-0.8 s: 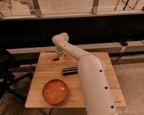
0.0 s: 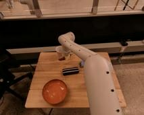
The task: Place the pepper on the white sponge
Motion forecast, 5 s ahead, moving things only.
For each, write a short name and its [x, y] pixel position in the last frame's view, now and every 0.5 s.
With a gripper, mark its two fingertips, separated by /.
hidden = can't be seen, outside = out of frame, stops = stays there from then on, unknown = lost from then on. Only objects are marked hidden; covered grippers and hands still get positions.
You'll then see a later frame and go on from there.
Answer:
red chili pepper: [64, 58] [67, 57] [68, 57] [71, 57] [74, 58] [77, 58] [79, 59] [80, 60] [82, 59] [84, 60] [86, 61]
robot's right gripper: [66, 59]/[66, 59] [68, 59]/[68, 58] [70, 59]/[70, 58] [73, 59]/[72, 58] [75, 59]/[75, 59] [79, 60]/[78, 59] [81, 61]/[80, 60] [82, 61]/[82, 61] [83, 61]/[83, 60] [86, 61]/[86, 61] [88, 63]/[87, 62]

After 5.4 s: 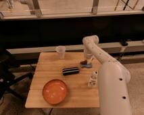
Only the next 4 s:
robot's right gripper: [87, 63]/[87, 63] [88, 66]/[84, 61] [90, 68]/[83, 59] [90, 68]/[83, 59] [90, 68]/[82, 59] [90, 67]/[82, 59] [90, 66]/[82, 57] [90, 64]/[82, 56] [90, 64]/[82, 55]

